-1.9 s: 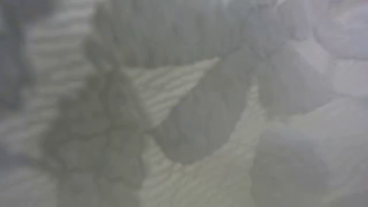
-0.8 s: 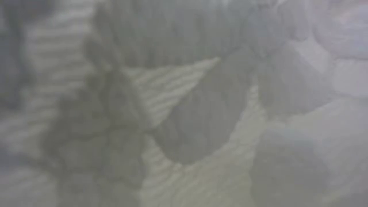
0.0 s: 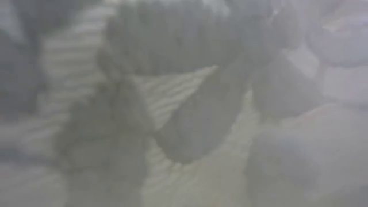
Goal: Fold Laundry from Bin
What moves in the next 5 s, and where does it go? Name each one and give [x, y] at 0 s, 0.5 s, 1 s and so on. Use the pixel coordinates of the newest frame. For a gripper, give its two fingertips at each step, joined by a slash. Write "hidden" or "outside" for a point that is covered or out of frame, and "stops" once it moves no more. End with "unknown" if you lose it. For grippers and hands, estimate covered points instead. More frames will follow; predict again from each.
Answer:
white patterned garment: [184, 103] [184, 105] [184, 109] [184, 126] [184, 127] [184, 127] stops
robot's left gripper: [94, 87]/[94, 87] [89, 87]/[89, 87] [95, 87]/[95, 87] [119, 85]/[119, 85] [125, 83]/[125, 83] [126, 82]/[126, 82] [126, 83]/[126, 83] [126, 83]/[126, 83] [126, 83]/[126, 83] [126, 83]/[126, 83] [123, 69]/[123, 69]
robot's right gripper: [223, 71]/[227, 73] [235, 94]/[237, 94] [285, 133]/[285, 133] [335, 146]/[335, 146] [267, 70]/[269, 71] [199, 95]/[200, 96] [202, 120]/[201, 118] [199, 120]/[198, 119] [198, 125]/[198, 123] [201, 112]/[201, 112] [209, 102]/[209, 102]

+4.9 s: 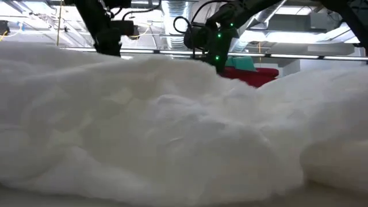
white patterned garment: [184, 130] [184, 130] [184, 130] [184, 129] [184, 128] [184, 128] [184, 128] [186, 129] [199, 130] [211, 122] [215, 119]
robot's left gripper: [124, 74]/[124, 74] [126, 91]/[126, 91] [154, 106]/[154, 104] [138, 85]/[141, 82] [107, 108]/[115, 103] [106, 125]/[117, 121] [115, 128]/[119, 126] [133, 90]/[133, 90] [139, 52]/[139, 52] [129, 47]/[129, 47] [141, 46]/[141, 46]
robot's right gripper: [205, 101]/[205, 101] [230, 105]/[230, 105] [284, 107]/[284, 107] [323, 106]/[323, 106] [323, 107]/[323, 107] [319, 108]/[319, 108] [320, 108]/[321, 108] [307, 103]/[308, 103] [297, 89]/[297, 89] [299, 86]/[299, 86] [299, 76]/[299, 76]

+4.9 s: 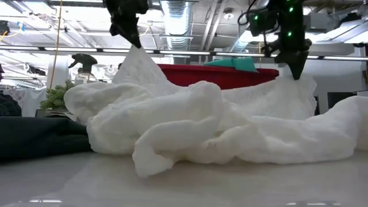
white patterned garment: [215, 119] [214, 120] [213, 122] [211, 123] [209, 125] [212, 127] stops
robot's left gripper: [140, 48]/[140, 48] [140, 26]/[140, 26] [131, 49]/[131, 49] [127, 39]/[124, 34] [117, 42]/[105, 27] [119, 39]/[109, 24] outside outside [121, 18]/[90, 10] [140, 62]/[112, 58] [133, 90]/[108, 90]
robot's right gripper: [299, 77]/[299, 77] [318, 84]/[318, 84] [319, 94]/[320, 94] [323, 95]/[324, 92] [340, 92]/[335, 88] [288, 81]/[281, 82] [264, 51]/[253, 60] [220, 39]/[218, 53] [303, 44]/[290, 61] [331, 45]/[312, 62] [328, 52]/[310, 66]

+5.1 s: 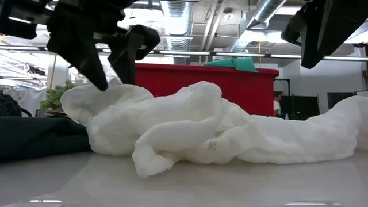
white patterned garment: [212, 127] [201, 127] [189, 127] [180, 127] [176, 127] [173, 128] [172, 127] [171, 127] [163, 118] [161, 118] [162, 121]
robot's left gripper: [130, 91]/[106, 91] [91, 111]/[81, 112] [72, 87]/[71, 87] [69, 84]/[68, 84] [69, 69]/[67, 69] [29, 57]/[9, 50] [54, 46]/[29, 44] [66, 76]/[50, 76] [52, 36]/[52, 36] outside [51, 15]/[51, 15]
robot's right gripper: [329, 54]/[311, 68] [328, 55]/[311, 69] [335, 87]/[325, 92] outside outside outside outside outside outside outside outside

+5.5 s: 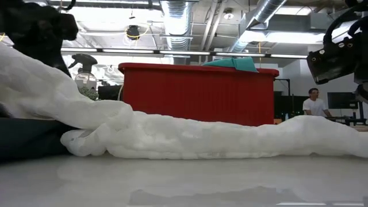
white patterned garment: [163, 124] [163, 124] [163, 124] [163, 124] [164, 125] [167, 126] stops
robot's left gripper: [72, 83]/[72, 83] [82, 84]/[76, 83] [82, 112]/[71, 116] [86, 102]/[82, 103] [83, 99]/[80, 99] [88, 100]/[76, 103] [99, 99]/[83, 104] [103, 114]/[88, 121] [83, 115]/[82, 115] [71, 114]/[69, 114] [70, 115]/[68, 115]

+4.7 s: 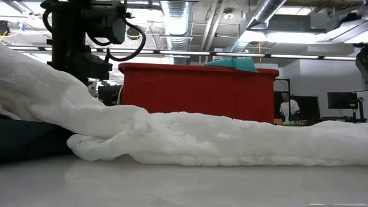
robot's left gripper: [69, 113]/[68, 114] [67, 115]/[61, 115] [83, 99]/[73, 104] [103, 102]/[101, 101] [86, 126]/[86, 127] [93, 125]/[92, 126] [101, 116]/[101, 117] [109, 92]/[109, 91] [108, 66]/[110, 62] stops
robot's right gripper: outside outside outside outside outside outside [284, 36]/[285, 48] [174, 62]/[181, 76] [135, 83]/[139, 87] [124, 105]/[126, 109] [136, 113]/[137, 116]

